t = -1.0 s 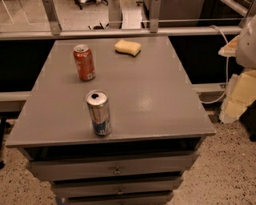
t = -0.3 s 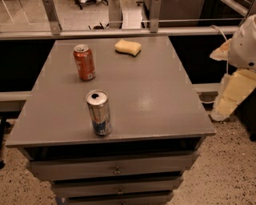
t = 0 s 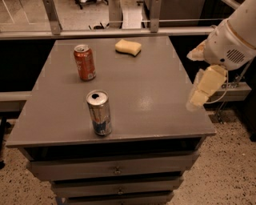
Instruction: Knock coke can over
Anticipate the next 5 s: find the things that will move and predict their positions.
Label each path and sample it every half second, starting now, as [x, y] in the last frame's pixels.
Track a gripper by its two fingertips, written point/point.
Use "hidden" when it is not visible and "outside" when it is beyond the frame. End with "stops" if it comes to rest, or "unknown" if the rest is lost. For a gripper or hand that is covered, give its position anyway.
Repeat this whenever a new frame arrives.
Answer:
red coke can: [84, 63] [84, 63] [84, 63] [84, 63] [84, 63] [84, 63] [84, 63] [84, 63] [84, 63] [92, 60] [100, 58]
robot gripper: [191, 108]/[188, 56] [165, 95]/[168, 49] [162, 94]/[166, 49] [145, 87]/[154, 45] [127, 80]/[139, 41] [109, 73]/[124, 37] [96, 70]/[110, 38] [86, 69]/[98, 41] [76, 68]/[86, 44] [84, 64]/[93, 43] [92, 61]/[100, 43]

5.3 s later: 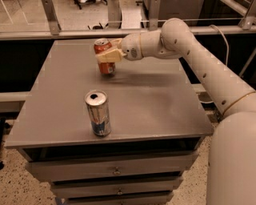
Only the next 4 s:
red coke can: [105, 56] [123, 52] [134, 52] [139, 54] [137, 54] [135, 54] [125, 58] stops
robot gripper: [97, 58]/[105, 43] [115, 55]/[121, 40] [127, 57]/[131, 41] [131, 59]/[135, 43] [130, 60]/[133, 44] [128, 61]/[130, 44] [128, 68]/[132, 35] [129, 67]/[133, 35] [134, 66]/[140, 34]

